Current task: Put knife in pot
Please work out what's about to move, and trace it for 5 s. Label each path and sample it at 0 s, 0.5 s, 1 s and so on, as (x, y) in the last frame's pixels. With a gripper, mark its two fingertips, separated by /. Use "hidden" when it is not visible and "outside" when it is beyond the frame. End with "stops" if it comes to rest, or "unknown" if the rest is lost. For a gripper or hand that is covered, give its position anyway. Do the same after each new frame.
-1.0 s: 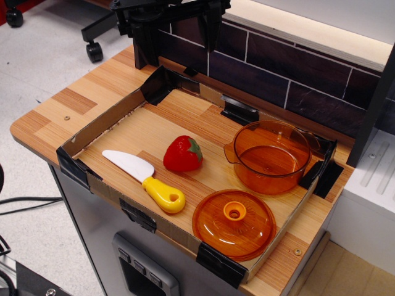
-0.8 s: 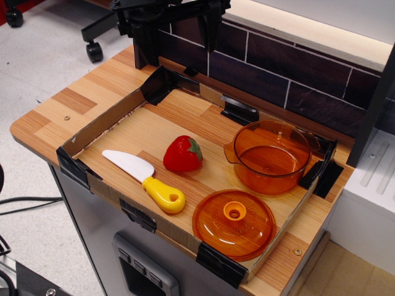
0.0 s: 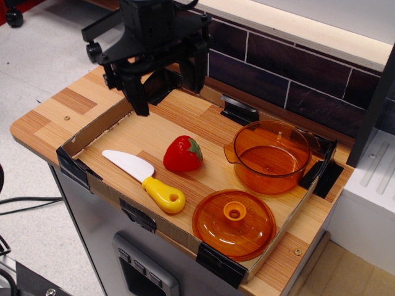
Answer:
toy knife with yellow handle: (146, 180) (146, 180) (146, 180) (146, 180) (146, 180) (148, 181) (150, 181) (149, 175) (146, 137) (186, 116) (229, 115)
black robot gripper: (143, 115)/(196, 92) (141, 149)/(190, 122) (141, 180)/(188, 150) (145, 191)/(181, 168) (150, 203)/(171, 191) (150, 206)/(172, 192) (150, 208)/(174, 193) (150, 204)/(174, 185) (148, 163)/(172, 141) (195, 142)/(214, 122) (243, 139)/(260, 120)

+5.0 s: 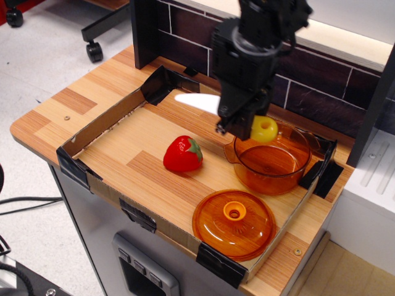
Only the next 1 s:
toy knife with yellow handle: (229, 115) (245, 123) (256, 143)
black robot gripper: (243, 139)/(260, 120) (261, 148)/(277, 128) (259, 158)/(284, 130)

